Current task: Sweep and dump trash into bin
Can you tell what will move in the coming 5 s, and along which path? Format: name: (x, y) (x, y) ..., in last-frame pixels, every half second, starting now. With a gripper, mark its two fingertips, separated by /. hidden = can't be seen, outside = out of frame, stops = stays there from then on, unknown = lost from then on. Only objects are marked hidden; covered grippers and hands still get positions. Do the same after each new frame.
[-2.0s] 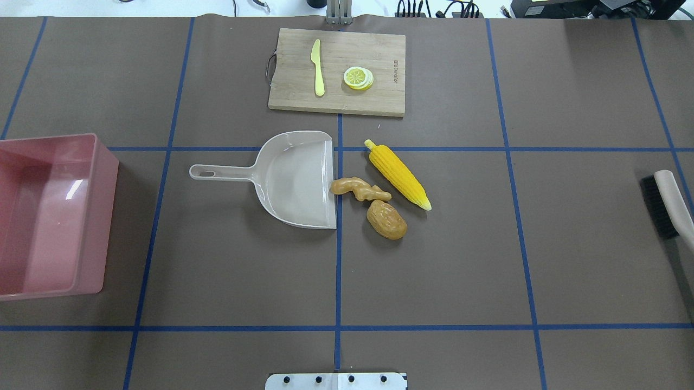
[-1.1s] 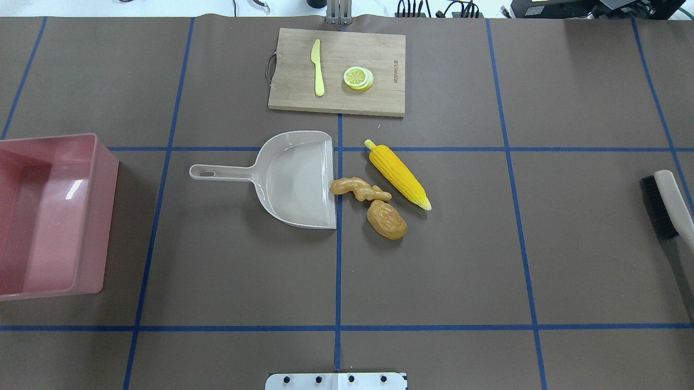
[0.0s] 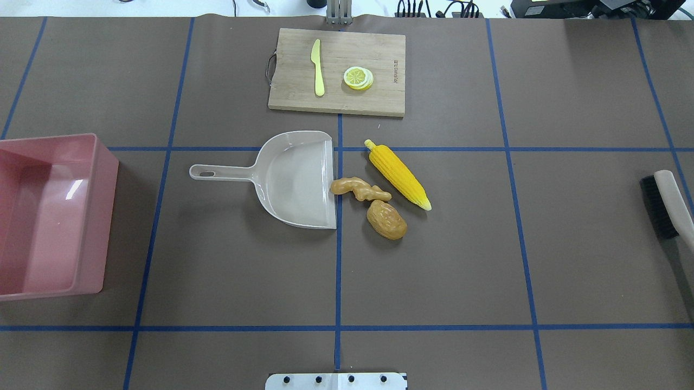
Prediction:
robot's left gripper: outside outside/(3, 151) (102, 117)/(116, 152) (169, 128)/(178, 167) (207, 134)/(211, 173) (225, 149)/(226, 188) (237, 163)/(237, 200) (243, 163)/(245, 200) (251, 167)/(254, 204) (254, 167)/(258, 203) (255, 165)/(260, 201)
robot's right gripper: outside outside outside outside outside outside outside outside (689, 255)/outside (691, 262)/outside (685, 266)/outside

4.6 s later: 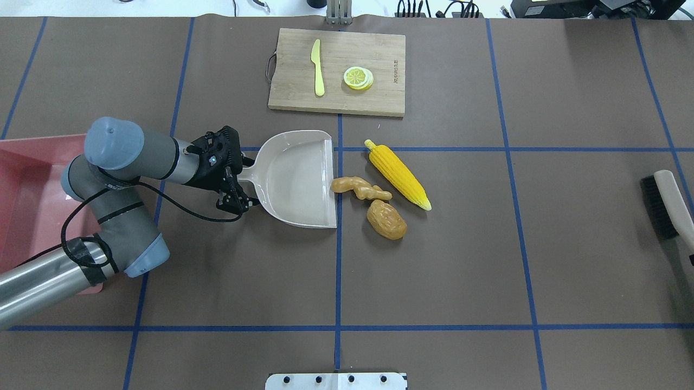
white brush with black bristles: (677, 219) (677, 219) (667, 220) (643, 222) (576, 222) (498, 215) (457, 220) (427, 220) (401, 217) (383, 217) (395, 205)
yellow corn cob: (398, 174) (398, 174) (398, 174) (398, 174) (398, 174) (398, 174) (398, 174) (391, 173) (374, 171) (365, 171) (363, 170)
tan ginger root: (360, 188) (360, 188) (360, 188) (361, 188) (362, 187) (362, 186) (362, 184) (361, 184) (354, 185) (345, 185) (342, 185)
brown potato: (386, 220) (386, 220) (386, 220) (386, 220) (386, 220) (386, 220) (386, 220) (384, 221) (373, 225) (362, 230) (359, 230)
robot's right gripper: (690, 263)/outside (685, 267)/outside (691, 275)/outside (666, 276)/(677, 275) (588, 276)/(599, 274) (506, 264)/(518, 262) (462, 269)/(474, 267) (426, 268)/(438, 267) (399, 265)/(412, 264) (380, 264)/(393, 264) (392, 251)/(405, 251)

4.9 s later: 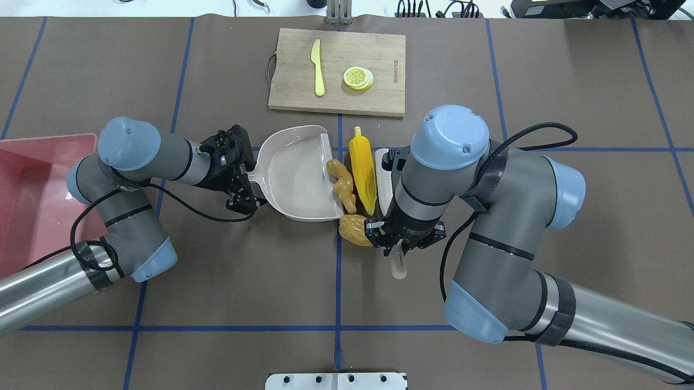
white dustpan: (285, 174) (285, 174) (285, 174) (285, 174) (285, 174) (285, 174) (286, 174) (285, 175) (281, 179) (274, 187) (268, 195)
white brush with black bristles: (388, 207) (412, 202) (402, 217) (379, 217) (348, 207) (342, 206) (376, 213) (394, 226) (391, 241) (389, 252) (387, 262)
yellow corn cob: (363, 170) (363, 170) (362, 170) (354, 168) (326, 165) (310, 164) (310, 163) (310, 166) (308, 170) (302, 178) (296, 186)
tan ginger root: (342, 185) (342, 185) (341, 185) (337, 184) (304, 187) (286, 186) (285, 185) (283, 186) (278, 189) (271, 195) (265, 202)
robot's left gripper: (256, 168)/(264, 203) (255, 168)/(263, 203) (255, 168)/(263, 203) (255, 168)/(263, 203) (255, 168)/(263, 202) (257, 173)/(263, 199) (261, 184)/(262, 189) (259, 186)/(259, 186) (256, 185)/(256, 185) (243, 193)/(243, 194) (236, 195)/(236, 196)
robot's right gripper: (386, 254)/(399, 254) (411, 247)/(424, 247) (404, 265)/(416, 264) (380, 263)/(392, 262) (346, 252)/(358, 251) (325, 246)/(338, 244) (367, 255)/(380, 254) (384, 275)/(399, 277) (380, 294)/(394, 297) (375, 298)/(390, 301) (373, 307)/(387, 310)

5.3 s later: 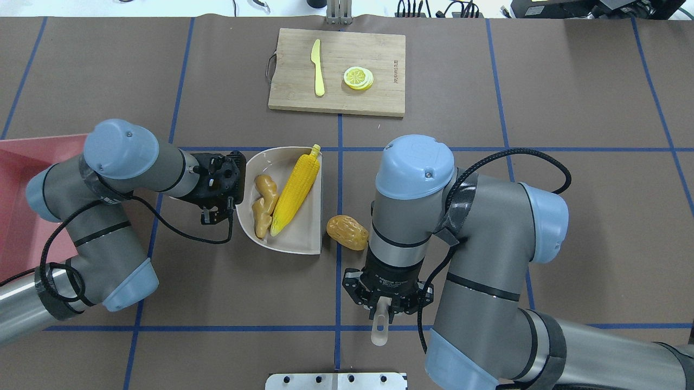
white dustpan: (266, 199) (268, 203) (269, 206) (269, 206) (269, 206) (271, 205) (272, 196) (246, 168) (152, 134) (44, 145) (10, 162)
white brush with black bristles: (386, 269) (359, 265) (332, 259) (308, 235) (314, 209) (350, 192) (421, 193) (518, 190) (631, 182) (679, 194) (689, 203)
yellow corn cob: (295, 191) (297, 196) (297, 200) (295, 202) (297, 200) (301, 198) (301, 186) (275, 155) (182, 121) (57, 139) (15, 159)
tan ginger root: (264, 205) (266, 209) (268, 213) (268, 213) (269, 212) (270, 212) (269, 204) (242, 178) (149, 150) (30, 170) hidden
brown potato: (348, 232) hidden hidden hidden hidden (308, 236) (309, 226) (288, 196) (202, 159) (84, 173) (30, 195)
robot's left gripper: (236, 199)/(236, 199) (239, 206)/(239, 207) (239, 207)/(239, 208) (239, 207)/(239, 208) (240, 207)/(239, 208) (241, 207)/(241, 207) (242, 205)/(242, 206) (218, 180)/(218, 181) (128, 153)/(128, 153) outside outside
robot's right gripper: (372, 317)/(387, 320) (354, 317)/(368, 320) (318, 308)/(332, 311) (298, 286)/(312, 290) (280, 258)/(294, 262) (307, 231)/(321, 235) (415, 248)/(430, 250) (522, 241)/(537, 240) (646, 236)/(660, 235) outside outside

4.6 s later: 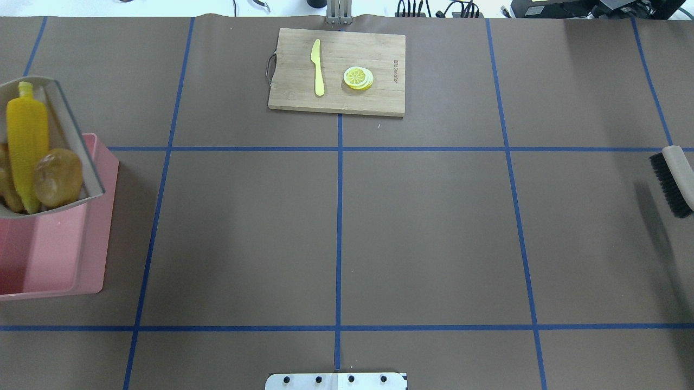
white dustpan: (20, 149) (8, 165) (0, 173) (0, 166) (0, 155) (10, 143) (82, 163) (175, 203) (239, 226) (265, 229) (274, 232)
white brush with black bristles: (687, 197) (689, 204) (690, 210) (690, 212) (689, 212) (687, 214) (685, 218) stops
yellow corn cob: (28, 145) (11, 162) (11, 193) (35, 237) (41, 251) stops
tan ginger root: (3, 177) hidden hidden (69, 189) (75, 178) (75, 178) hidden (75, 178) stops
brown potato: (57, 178) (22, 200) (20, 235) (61, 271) (64, 265) stops
robot's left gripper: outside outside outside outside outside outside (52, 171)/(52, 171) (155, 205)/(155, 206) (210, 232)/(210, 233) (236, 235)/(236, 236) (244, 231)/(244, 231)

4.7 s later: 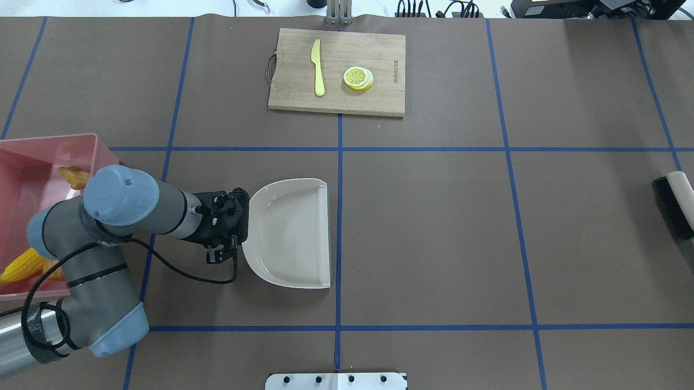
robot's left gripper: (241, 235)/(241, 236) (244, 228)/(244, 229) (246, 219)/(244, 235) (199, 184)/(197, 227) (104, 124)/(113, 170) outside/(9, 142) outside outside outside outside outside

